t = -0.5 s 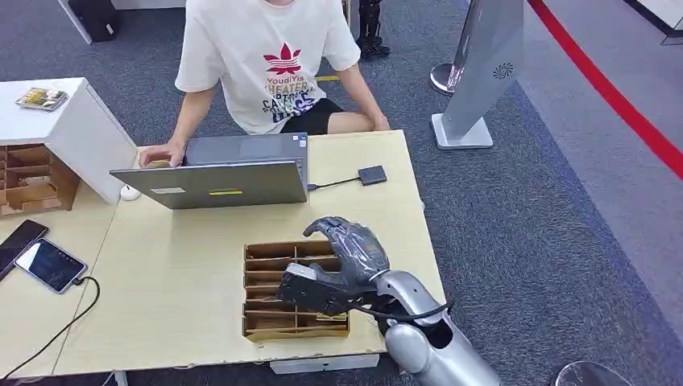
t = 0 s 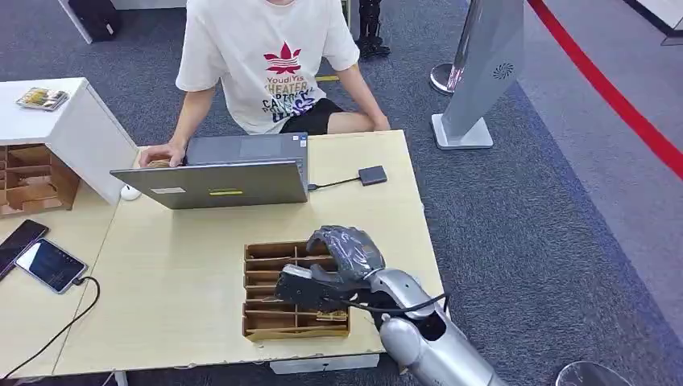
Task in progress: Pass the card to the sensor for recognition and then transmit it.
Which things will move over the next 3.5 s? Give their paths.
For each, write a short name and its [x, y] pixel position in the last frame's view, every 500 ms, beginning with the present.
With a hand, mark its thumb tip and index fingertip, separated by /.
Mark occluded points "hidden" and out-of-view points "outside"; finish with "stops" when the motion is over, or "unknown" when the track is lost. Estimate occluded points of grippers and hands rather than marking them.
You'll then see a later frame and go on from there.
small yellow printed card: [321, 258] [322, 257] [323, 257] [323, 256] [322, 233] [322, 205] [288, 150] [284, 141]
five-fingered robot hand: [314, 269]/[308, 248] [318, 267]/[314, 249] [322, 264]/[320, 251] [327, 262]/[326, 252] [333, 237]/[332, 227] [339, 206]/[338, 196] [305, 150]/[304, 140] [296, 138]/[290, 126]
human hand on the right: [376, 129]/[383, 132] [374, 129]/[382, 132] [373, 129]/[382, 132] [371, 129]/[381, 131] [346, 124]/[360, 129] [323, 118]/[340, 127] [288, 133]/[296, 160] [281, 151]/[292, 164]

